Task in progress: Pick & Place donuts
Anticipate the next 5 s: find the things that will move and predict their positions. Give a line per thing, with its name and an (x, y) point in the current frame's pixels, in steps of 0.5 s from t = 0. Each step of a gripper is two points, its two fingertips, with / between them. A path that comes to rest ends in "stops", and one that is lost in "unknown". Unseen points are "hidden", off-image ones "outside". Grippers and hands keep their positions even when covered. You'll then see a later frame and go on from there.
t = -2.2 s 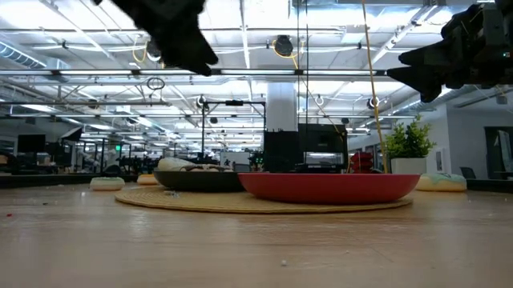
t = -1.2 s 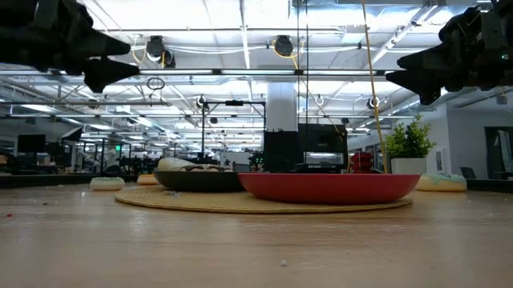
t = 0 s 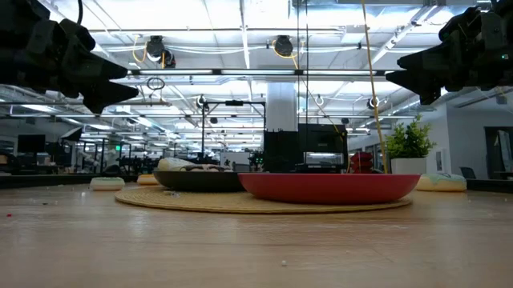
pale blue iced donut: (441, 182) (441, 182) (441, 182) (441, 182) (441, 182) (441, 182) (441, 183) (442, 183) (436, 182) (402, 159) (349, 122)
robot's right gripper: (395, 67)/(387, 79) (397, 62)/(389, 78) (394, 85)/(392, 100) (424, 131)/(433, 131) (432, 153)/(444, 148) (431, 171)/(446, 165) (438, 178)/(454, 169) (438, 183)/(453, 175) (426, 181)/(439, 179) (402, 167)/(416, 170) (347, 125)/(356, 139)

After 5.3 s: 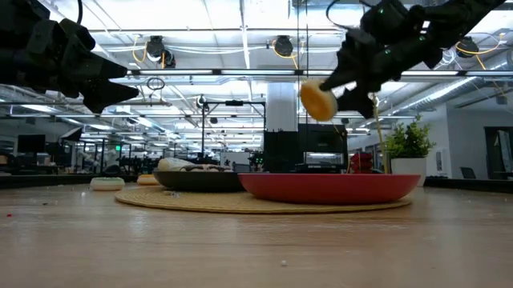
pale blue iced donut: (318, 100) (290, 54) (234, 40) (222, 112) (228, 164) (229, 166) (229, 167) (227, 168) (225, 169) hidden (223, 168)
robot's right gripper: (318, 88)/(322, 106) (292, 42)/(293, 63) (237, 31)/(240, 49) (225, 103)/(229, 110) (226, 126)/(230, 130) (238, 138)/(247, 143) (232, 145)/(240, 153) (229, 162)/(237, 168) (226, 160)/(235, 164) (227, 164)/(235, 164) (230, 164)/(232, 163)

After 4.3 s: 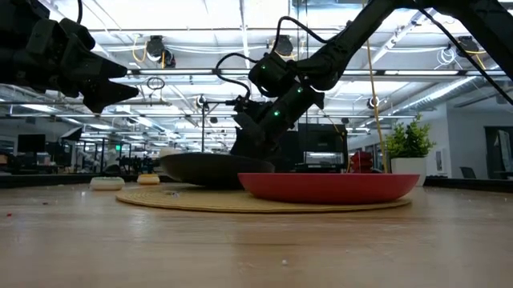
pale blue iced donut: hidden (223, 168) (222, 166) (215, 120) (206, 66) (219, 19) hidden hidden hidden hidden hidden
black plate: (216, 170) (211, 179) (208, 181) stops
robot's left gripper: (141, 92)/(130, 74) (141, 92)/(130, 74) (141, 92)/(130, 74) (141, 92)/(130, 74) (141, 92)/(131, 72) (142, 85)/(132, 62) (145, 51)/(131, 23) (158, 32)/(129, 10) outside outside outside
robot's right gripper: (229, 163)/(238, 165) (229, 164)/(234, 164) (230, 163)/(230, 163) (221, 113)/(221, 113) (208, 65)/(208, 65) (216, 12)/(216, 12) outside outside outside outside outside

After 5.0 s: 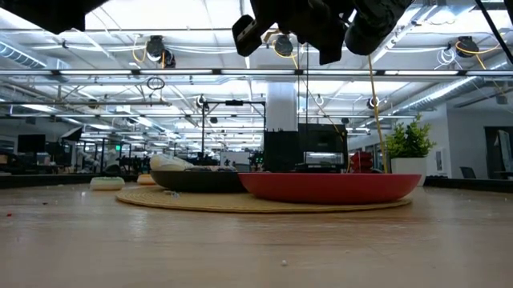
pale blue iced donut: hidden hidden hidden hidden (222, 0) (200, 36) (197, 65) (199, 60) (201, 56) stops
robot's left gripper: outside outside outside outside outside (194, 32)/(194, 32) (190, 60)/(190, 60) (191, 54)/(191, 54) (194, 51)/(194, 50) stops
robot's right gripper: outside outside outside outside (224, 77)/(224, 77) (237, 106)/(237, 106) (226, 69)/(227, 68) (215, 52)/(228, 49) (206, 65)/(222, 57) (203, 51)/(220, 49) (203, 52)/(218, 50)

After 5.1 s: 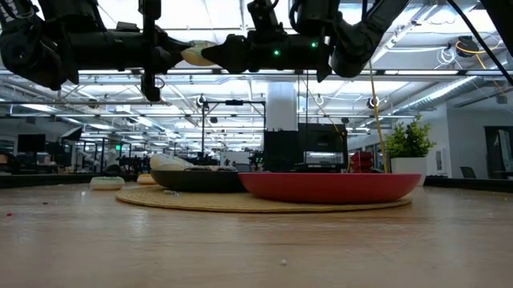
pale blue iced donut: (201, 53) (201, 52) (205, 46) (203, 49) (197, 50) (198, 50) (198, 51) (197, 53) (199, 68) (206, 117) (223, 145)
robot's left gripper: (195, 49)/(195, 49) (195, 50)/(195, 49) (206, 40)/(206, 39) (203, 43)/(203, 43) (190, 49)/(190, 49) (191, 51)/(191, 51) (192, 51)/(192, 47) (190, 52)/(193, 34) (182, 43)/(187, 11) (178, 35)/(183, 6) (180, 40)/(186, 13)
robot's right gripper: (202, 51)/(217, 49) (197, 48)/(214, 46) (198, 56)/(214, 52) (199, 60)/(215, 56) (196, 51)/(212, 50) (197, 49)/(211, 49) (201, 51)/(208, 51) (202, 54)/(206, 54) (203, 77)/(206, 75) (216, 122)/(217, 120) (240, 148)/(240, 147)

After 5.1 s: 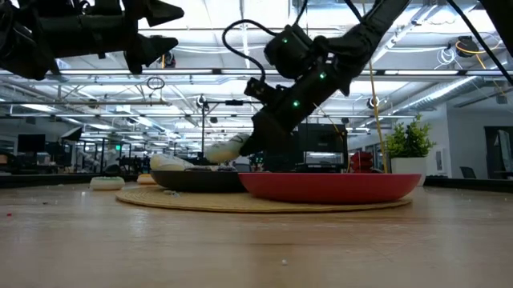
pale blue iced donut: (227, 150) (228, 153) (228, 156) (235, 162) stops
robot's left gripper: (180, 40)/(186, 12) (180, 40)/(185, 12) (181, 41)/(186, 14) (182, 43)/(187, 17) (186, 44)/(189, 18) (173, 112)/(180, 109) (109, 127)/(124, 121) (97, 160)/(106, 166) (101, 168)/(95, 174) (112, 173)/(99, 178) (103, 188)/(88, 194)
robot's right gripper: (243, 153)/(244, 152) (244, 159)/(245, 158) (241, 162)/(246, 158) (244, 148)/(250, 144) (243, 123)/(249, 122) (281, 67)/(281, 74) (305, 70)/(301, 76) (304, 69)/(300, 74) (304, 68)/(300, 74) (306, 64)/(300, 73) (306, 64)/(300, 73)

